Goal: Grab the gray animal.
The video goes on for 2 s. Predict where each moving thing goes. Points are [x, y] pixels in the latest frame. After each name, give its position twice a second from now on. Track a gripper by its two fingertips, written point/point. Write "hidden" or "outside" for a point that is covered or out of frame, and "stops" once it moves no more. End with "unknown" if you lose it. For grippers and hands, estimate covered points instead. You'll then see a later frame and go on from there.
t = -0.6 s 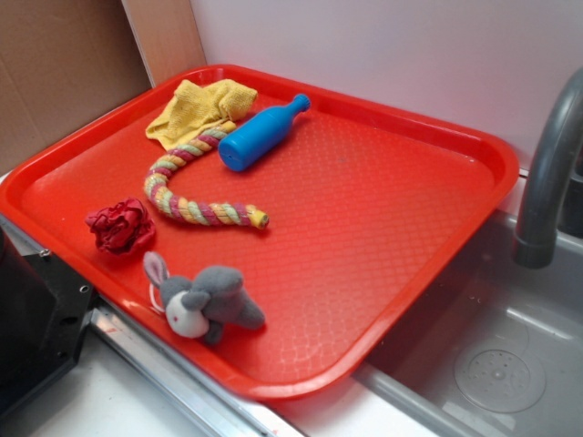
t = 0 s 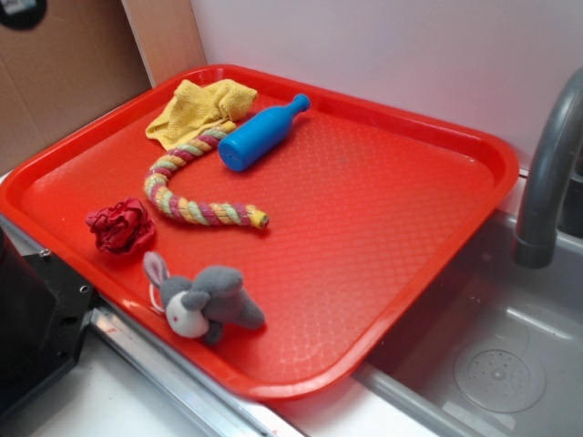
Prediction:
robot's right gripper: [1, 4]/[41, 18] [78, 96]/[102, 123] [175, 199]/[192, 246] [230, 281]/[241, 341] [236, 297]/[245, 340]

